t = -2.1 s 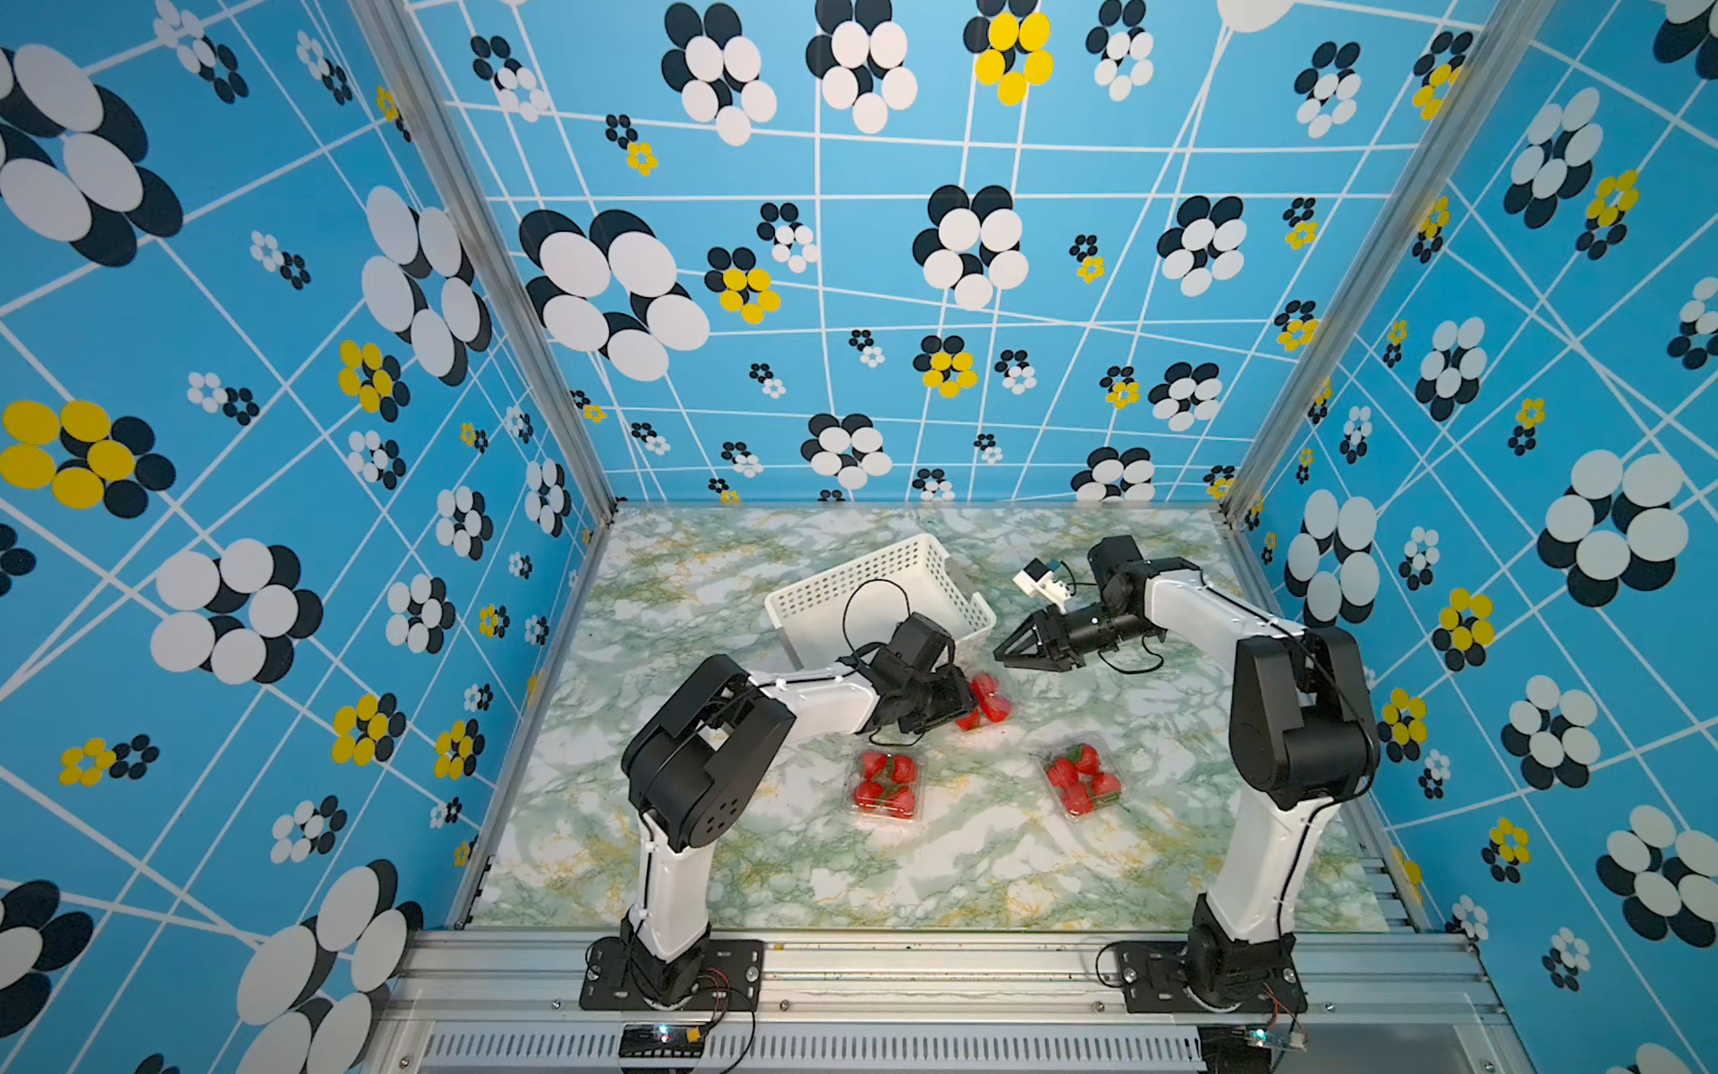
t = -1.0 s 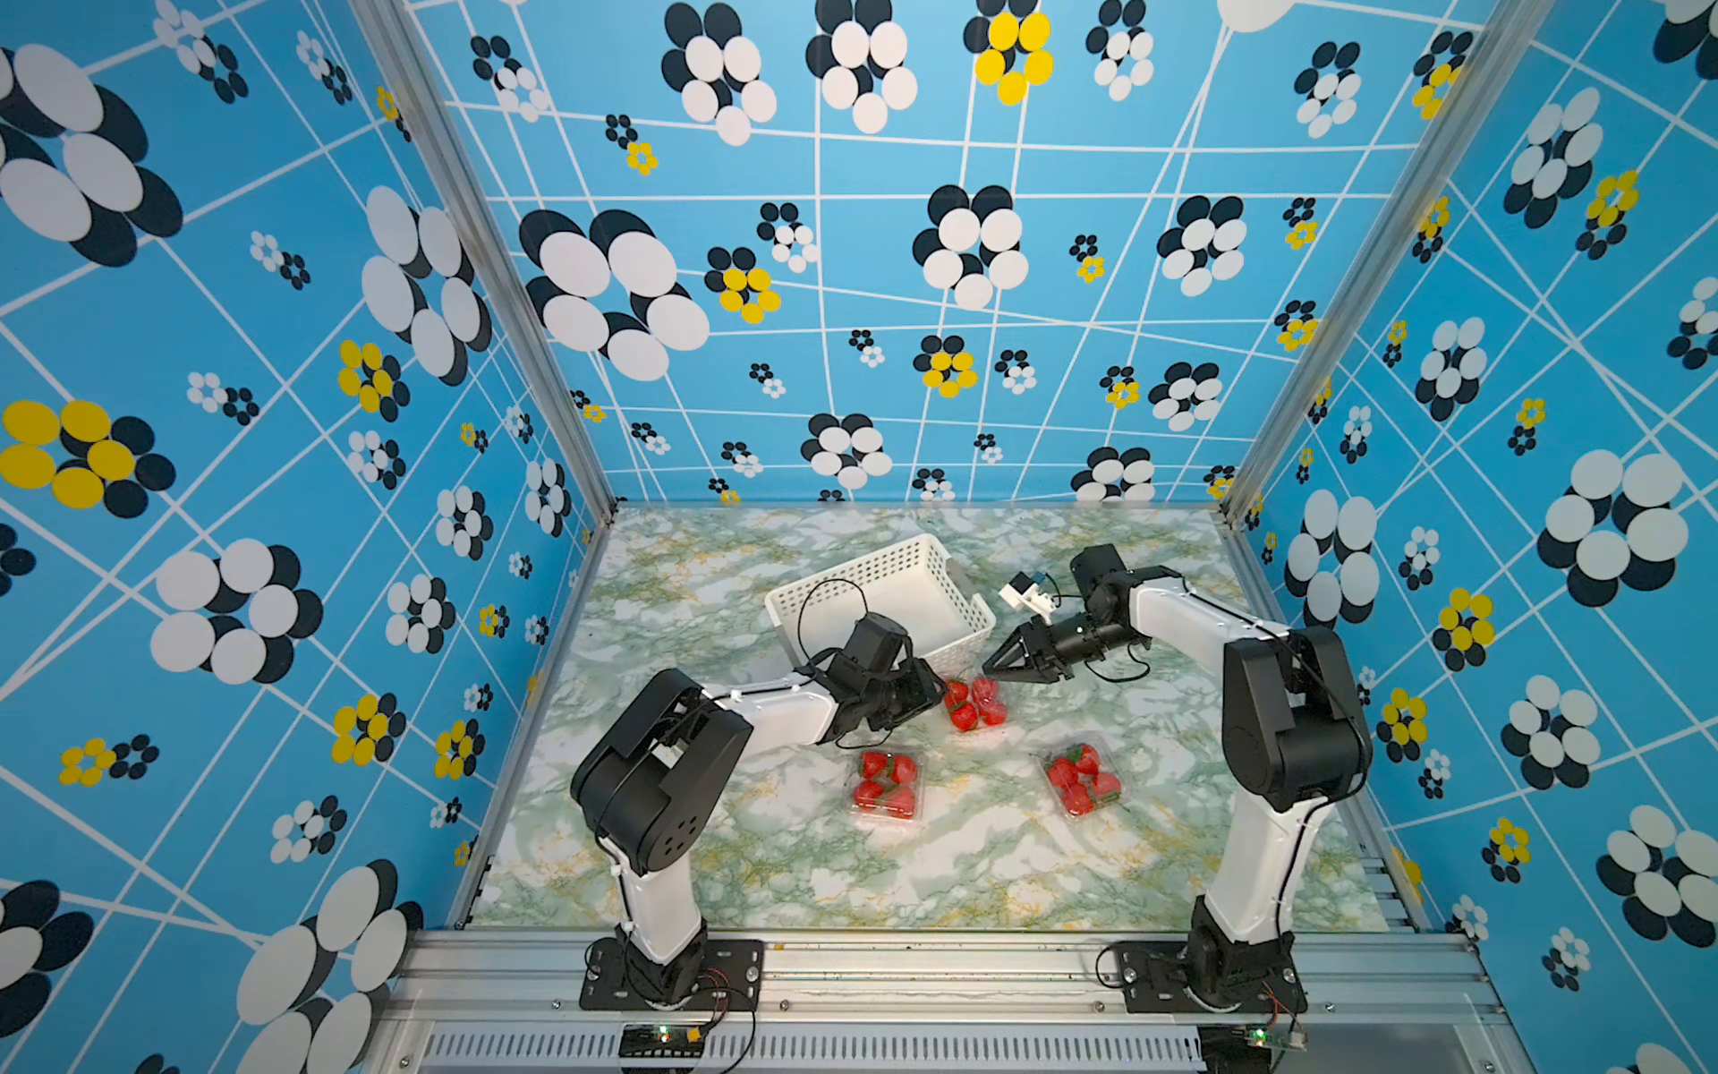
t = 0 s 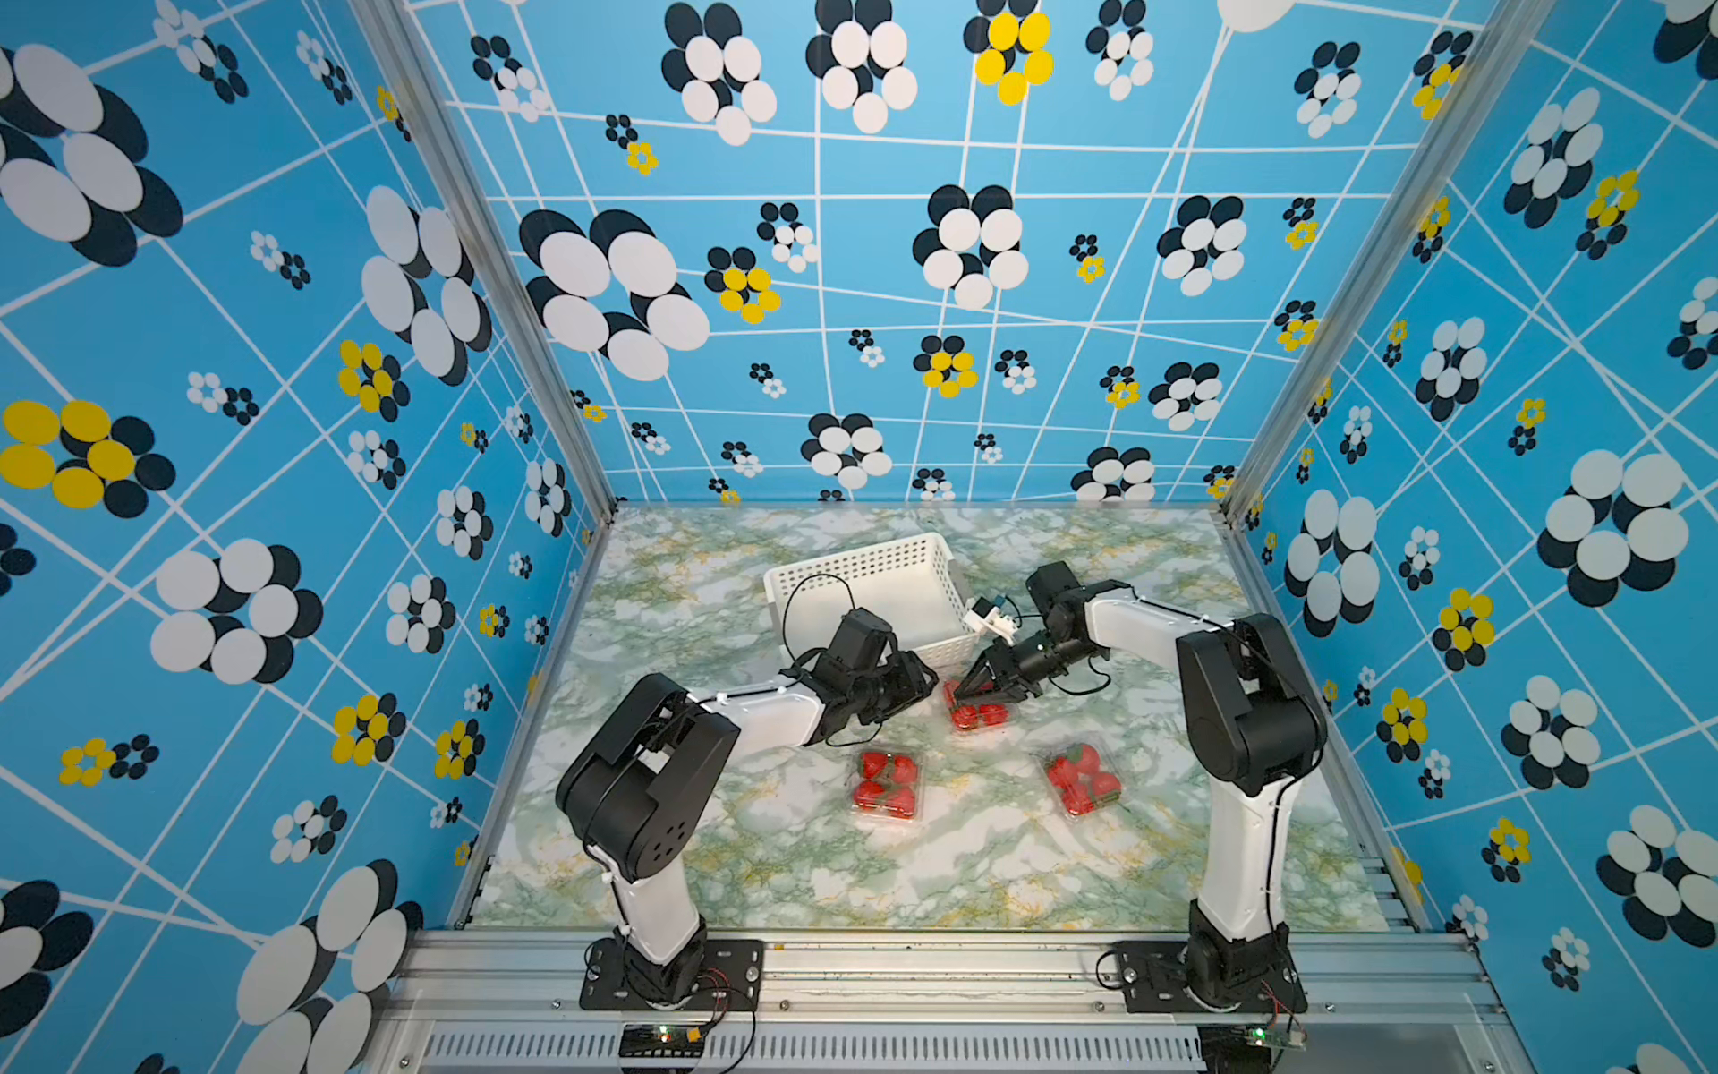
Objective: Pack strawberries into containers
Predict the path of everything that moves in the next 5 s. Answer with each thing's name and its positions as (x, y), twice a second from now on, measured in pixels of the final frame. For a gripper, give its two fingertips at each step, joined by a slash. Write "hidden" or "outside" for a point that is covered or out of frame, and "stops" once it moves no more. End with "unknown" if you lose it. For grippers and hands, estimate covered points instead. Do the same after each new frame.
white perforated basket: (872, 604) (874, 604) (881, 604) (891, 604) (902, 604) (912, 604) (917, 602) (923, 601) (951, 590) (984, 576) (988, 575)
robot's left gripper: (910, 694)/(936, 679) (926, 694)/(953, 680) (933, 695)/(958, 682) (941, 692)/(958, 683) (947, 688)/(957, 683) (940, 689)/(963, 677) (935, 685)/(958, 672) (943, 695)/(968, 682) (948, 656)/(974, 644) (942, 655)/(969, 643) (940, 677)/(970, 665)
robot's right gripper: (957, 697)/(963, 701) (956, 692)/(960, 694) (959, 699)/(962, 700) (963, 697)/(965, 698) (970, 698)/(972, 699) (990, 702)/(992, 703) stops

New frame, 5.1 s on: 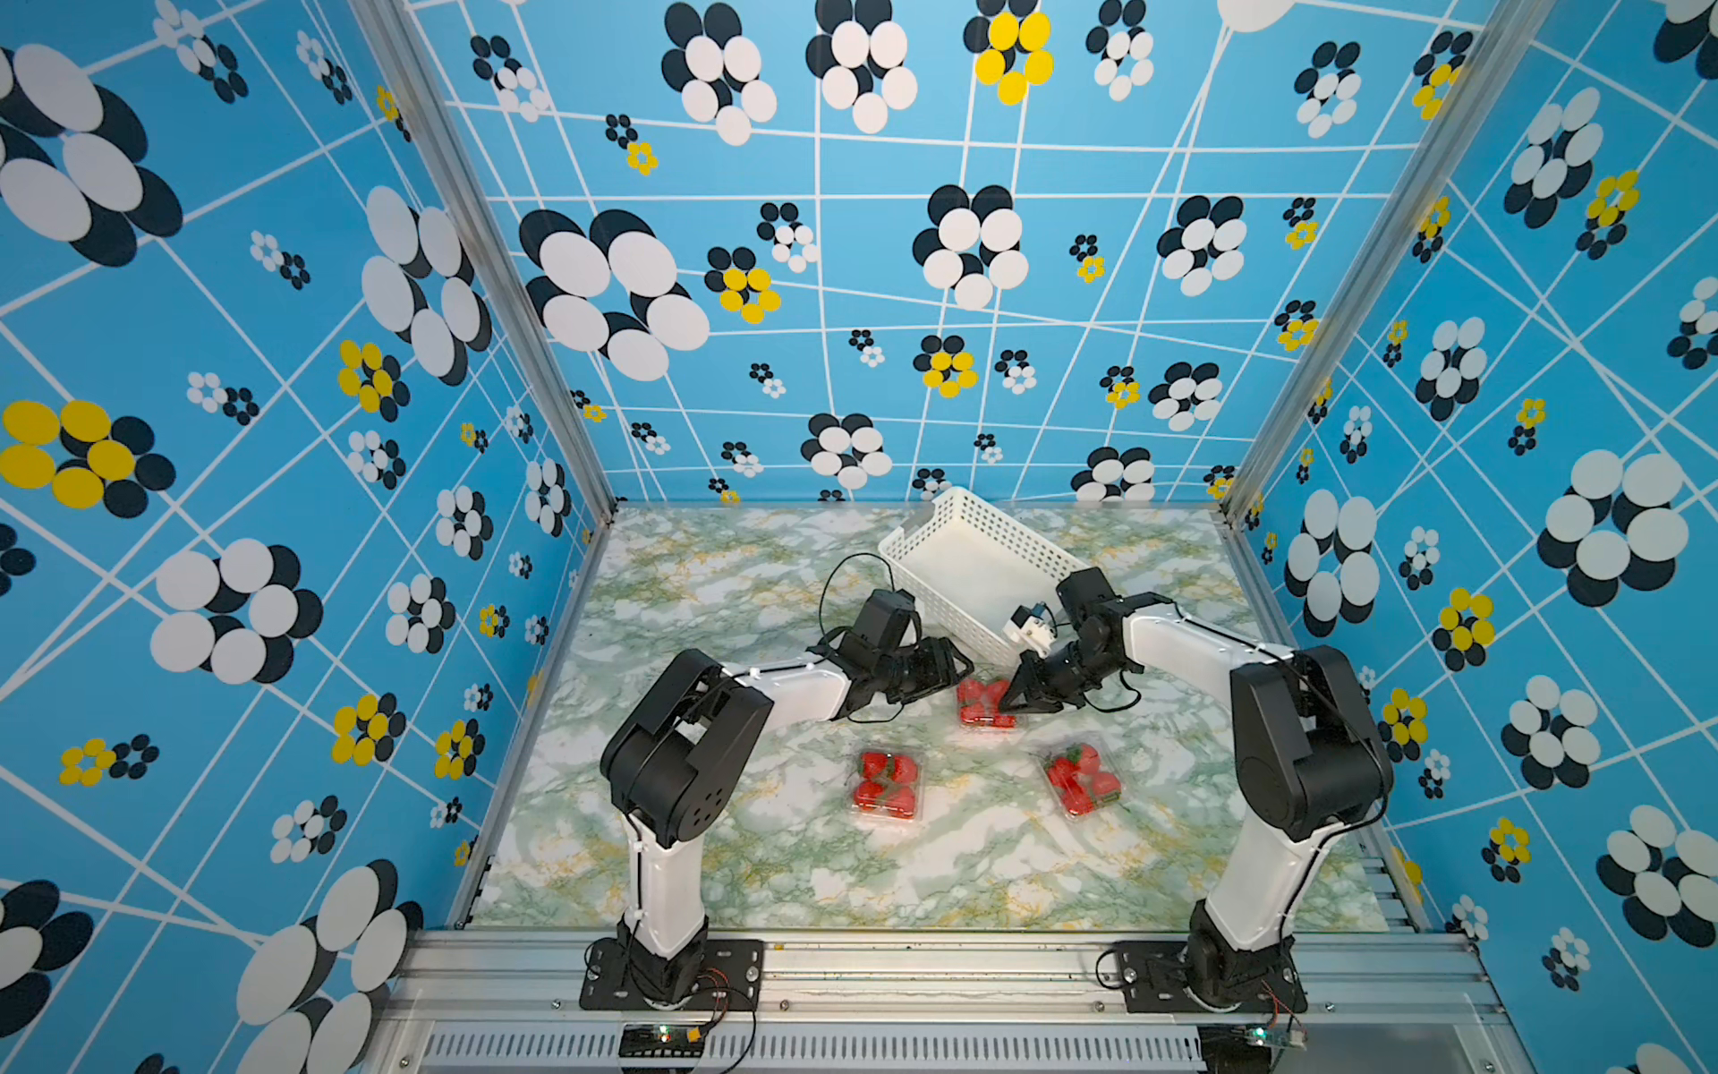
robot's left gripper: (942, 679)/(972, 667) (941, 690)/(971, 677) (957, 686)/(973, 678) (957, 684)/(974, 674) (945, 694)/(968, 682) (946, 689)/(968, 677) (949, 717)/(973, 705) (957, 726)/(981, 715) (969, 732)/(984, 725) stops

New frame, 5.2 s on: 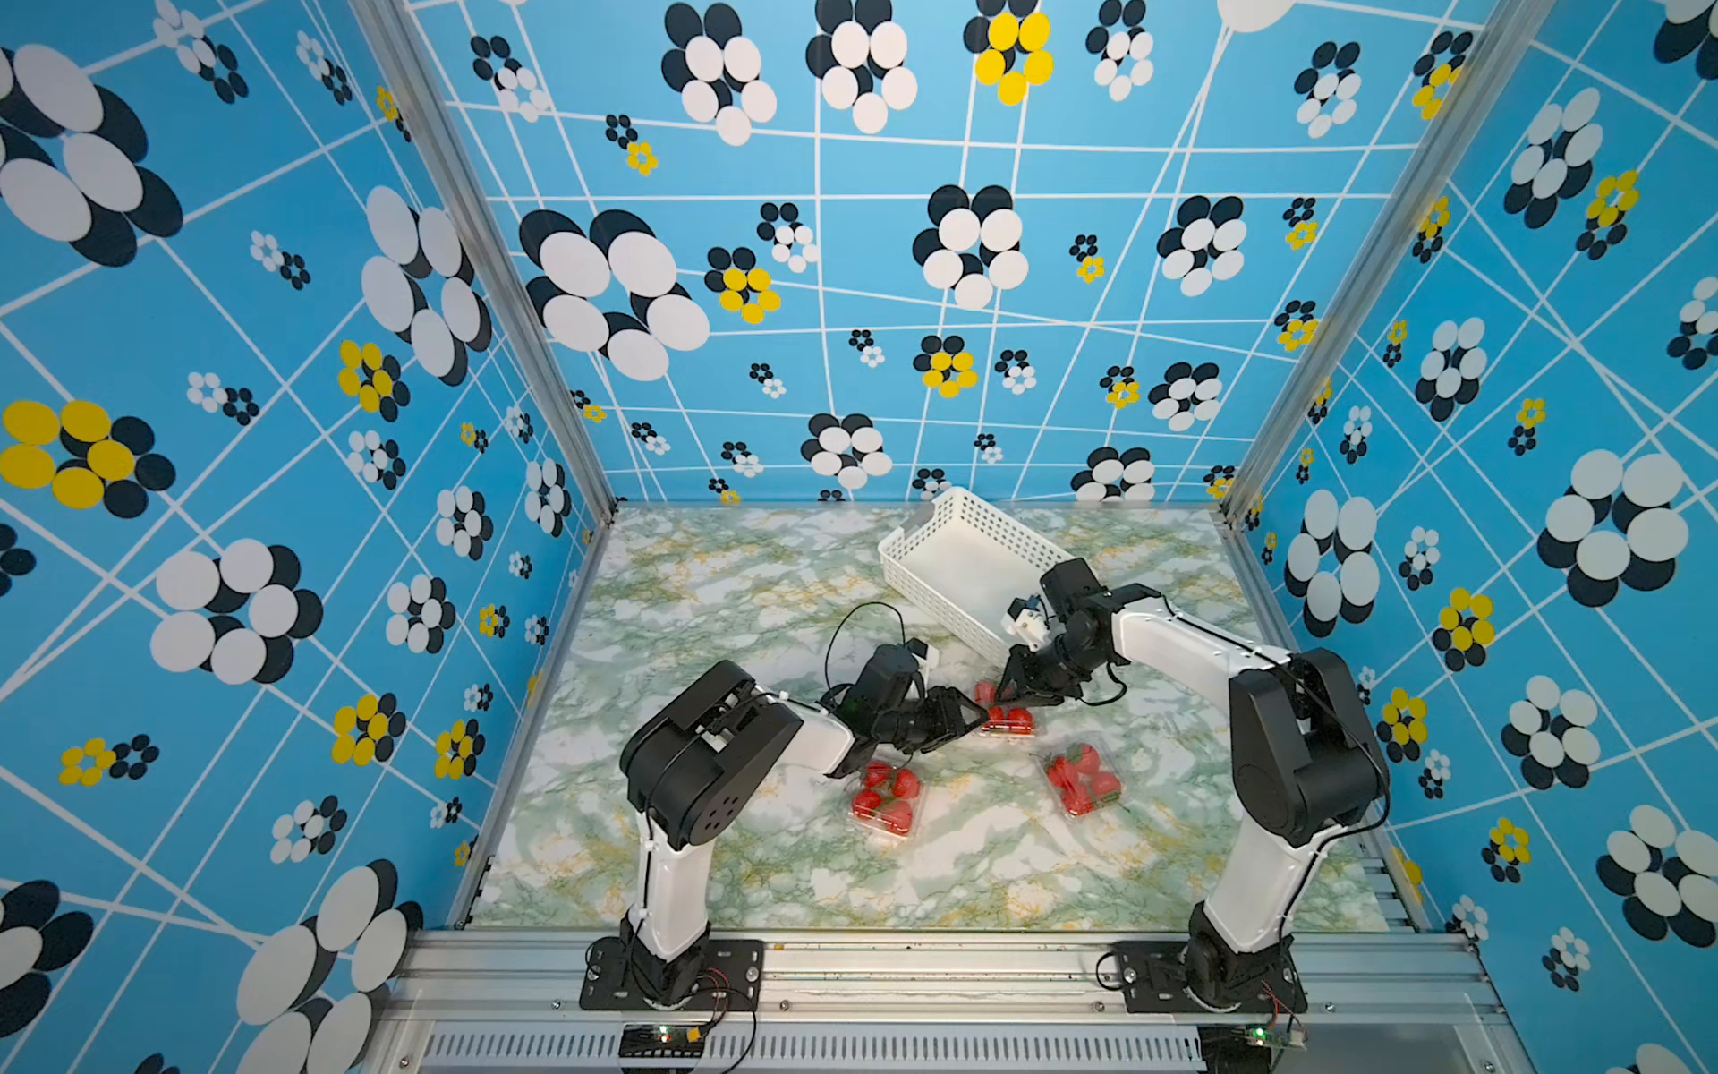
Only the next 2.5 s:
robot's left gripper: (967, 727)/(988, 717) (955, 700)/(978, 691) (810, 617)/(859, 608) (696, 647)/(764, 647) (680, 653)/(747, 652) (679, 653)/(744, 651)
robot's right gripper: (996, 702)/(1007, 703) (999, 677)/(1022, 679) (1101, 628)/(1175, 633) (1167, 646)/(1243, 665) (1168, 654)/(1241, 674) (1138, 658)/(1206, 672)

